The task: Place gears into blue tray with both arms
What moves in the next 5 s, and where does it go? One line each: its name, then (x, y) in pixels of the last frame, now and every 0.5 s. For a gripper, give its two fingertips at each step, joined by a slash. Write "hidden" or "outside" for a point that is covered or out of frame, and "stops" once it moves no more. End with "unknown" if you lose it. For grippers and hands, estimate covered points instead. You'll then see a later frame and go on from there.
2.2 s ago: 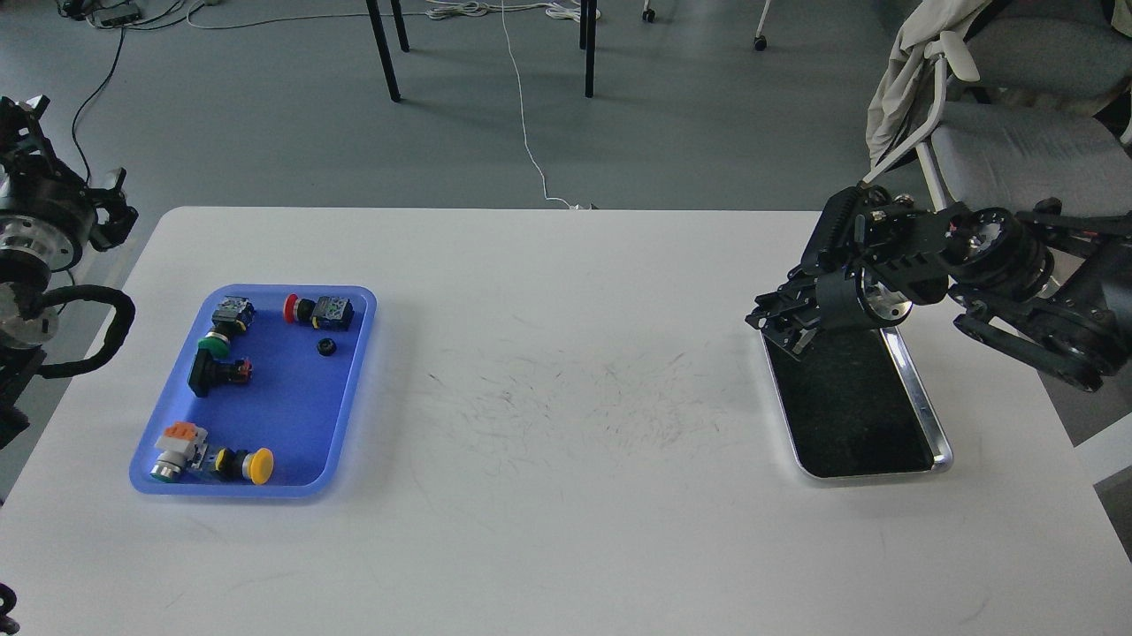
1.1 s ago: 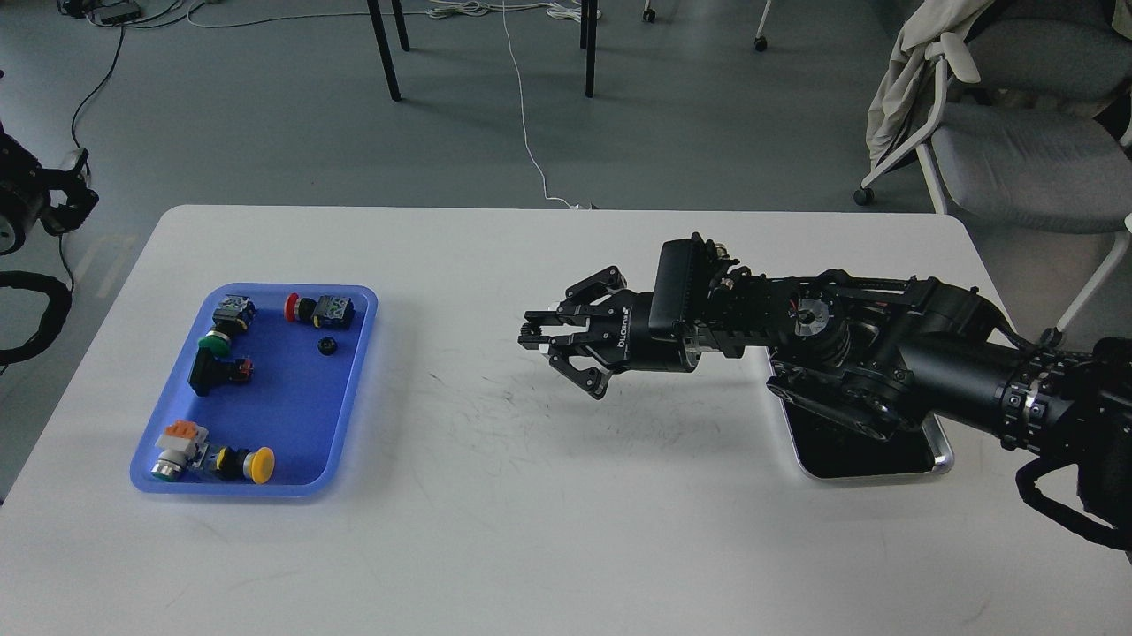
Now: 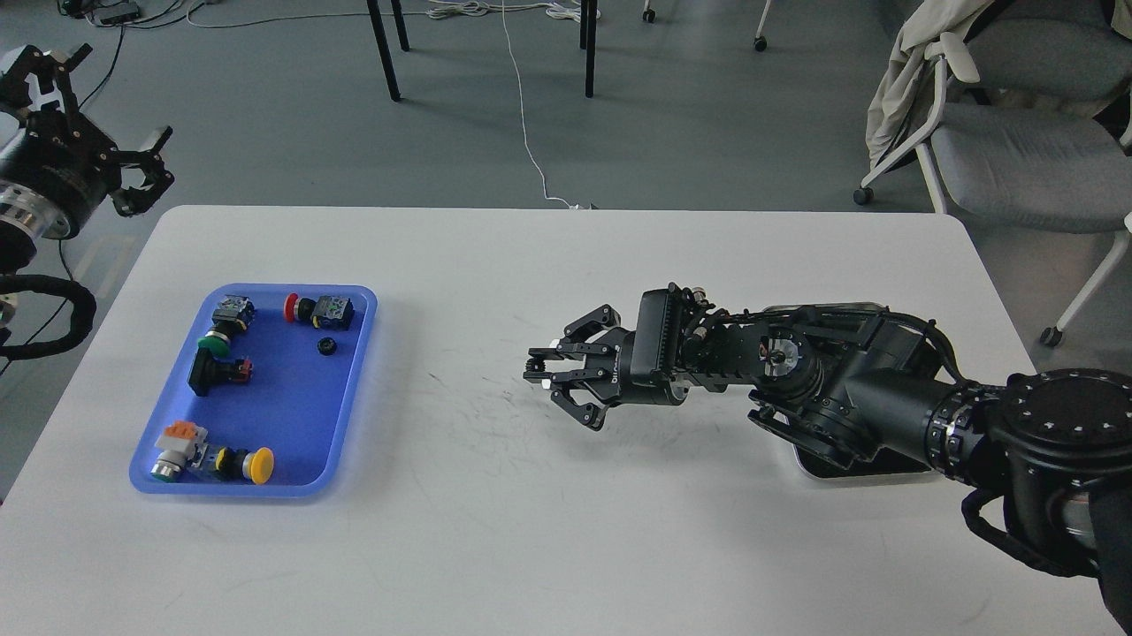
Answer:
small black gear: (534, 369) (522, 379) (501, 385) (479, 390) stops
robot's left gripper: (81, 56)/(158, 128) (69, 50)/(148, 123) (58, 47)/(138, 121) (58, 47)/(138, 121) (72, 50)/(149, 125) (177, 91)/(224, 167) (330, 178)/(324, 241) (397, 282)/(372, 313) (425, 352)/(388, 344) (426, 333)/(391, 290) (485, 366)/(458, 318)
robot's right gripper: (533, 374)/(533, 373) (531, 380)/(532, 379) (529, 396)/(535, 371) (524, 398)/(541, 346) (516, 257)/(562, 217) (608, 86)/(659, 92) (794, 11)/(819, 61) (917, 18)/(913, 86) (944, 44)/(934, 113) (945, 38)/(936, 107) (950, 37)/(941, 106)

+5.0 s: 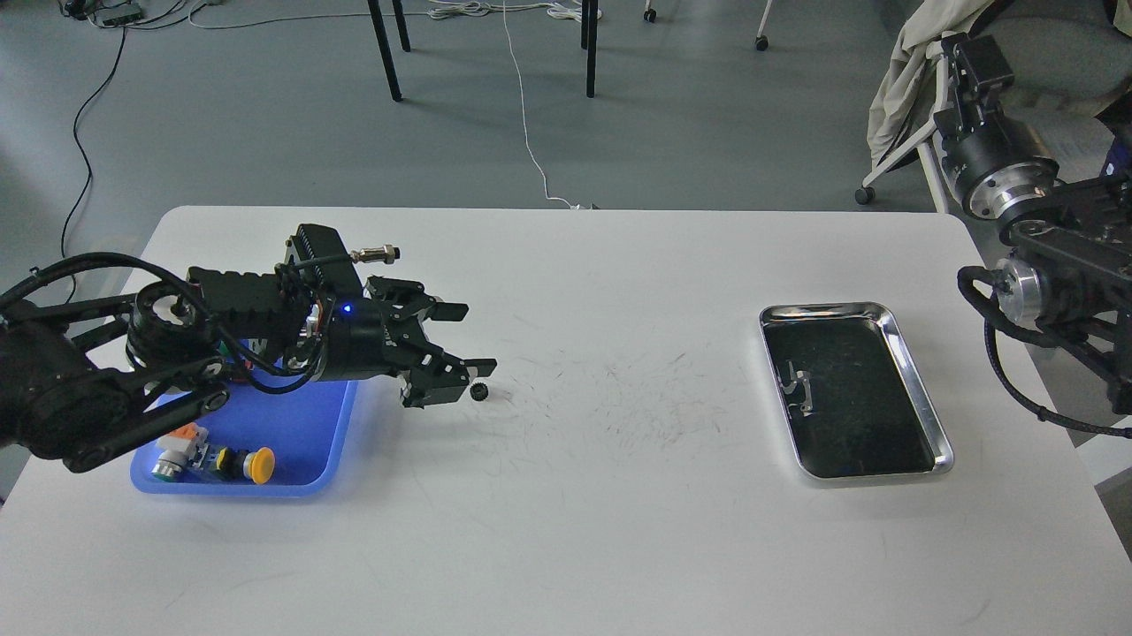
small black gear: (479, 390) (479, 390) (479, 390) (479, 390) (479, 390) (479, 388) (474, 372) (411, 317) (298, 327) (287, 359) (280, 386)
robot's left gripper: (487, 366)/(460, 318) (501, 380)/(480, 323) (509, 408)/(494, 355) (486, 416)/(476, 371) (481, 409)/(476, 384) (479, 400)/(476, 387) (490, 388)/(489, 381) (429, 322)/(427, 315) (307, 328)/(305, 321) (266, 394)/(263, 387) (267, 405)/(264, 398)
robot's right gripper: (951, 37)/(942, 106) (992, 32)/(979, 103) (1022, 79)/(992, 150) (1025, 99)/(995, 168) (1018, 108)/(989, 176) (1016, 114)/(987, 182) (1016, 121)/(989, 188) (1014, 120)/(988, 187) (1010, 122)/(984, 189) stops

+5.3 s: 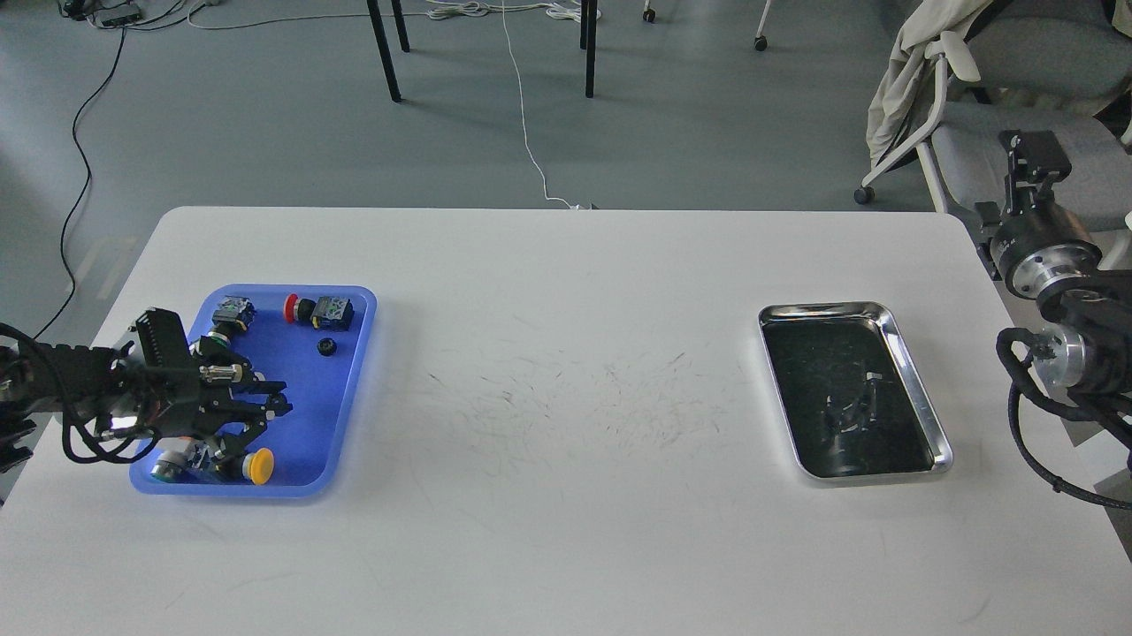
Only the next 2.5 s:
robot's left gripper: (286, 407)/(283, 399) (286, 418)/(278, 393) (288, 411)/(272, 369) (272, 231)/(219, 196) (226, 68)/(174, 82) (115, 11)/(100, 71)
robot's right gripper: (1008, 132)/(984, 198) (1009, 135)/(985, 201) (1008, 135)/(984, 201) (1003, 130)/(977, 197) (978, 128)/(953, 195) (964, 127)/(938, 195)

